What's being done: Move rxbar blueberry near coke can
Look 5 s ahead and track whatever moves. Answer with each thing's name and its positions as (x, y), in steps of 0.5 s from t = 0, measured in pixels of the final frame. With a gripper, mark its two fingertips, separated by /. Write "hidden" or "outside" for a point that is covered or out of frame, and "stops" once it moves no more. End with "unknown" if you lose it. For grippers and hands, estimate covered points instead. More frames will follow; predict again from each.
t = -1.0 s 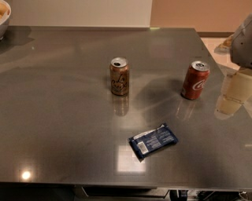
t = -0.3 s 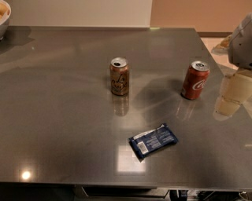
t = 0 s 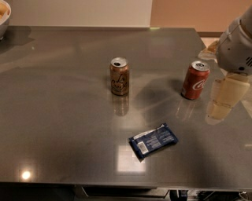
blue rxbar blueberry bar: (153, 142) (153, 142) (153, 142) (153, 142) (153, 142) (153, 142) (153, 142) (154, 143) (155, 145) (164, 133) (171, 119)
robot gripper: (199, 56)/(211, 122) (176, 69)/(196, 135) (157, 85)/(184, 152) (150, 99)/(179, 164) (145, 107)/(177, 172) (143, 110)/(174, 175) (143, 120)/(167, 168) (145, 130)/(159, 159) (148, 133)/(157, 155) (156, 122)/(164, 142) (163, 108)/(170, 128)

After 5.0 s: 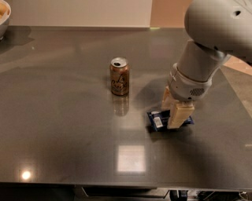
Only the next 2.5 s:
blue rxbar blueberry bar: (171, 119) (171, 108) (170, 100) (169, 98) (167, 95) (166, 93)
robot gripper: (163, 108)/(170, 128) (165, 99)/(171, 116) (165, 91)/(169, 108) (164, 88)/(169, 104) (163, 84)/(168, 101) (162, 82)/(167, 98)

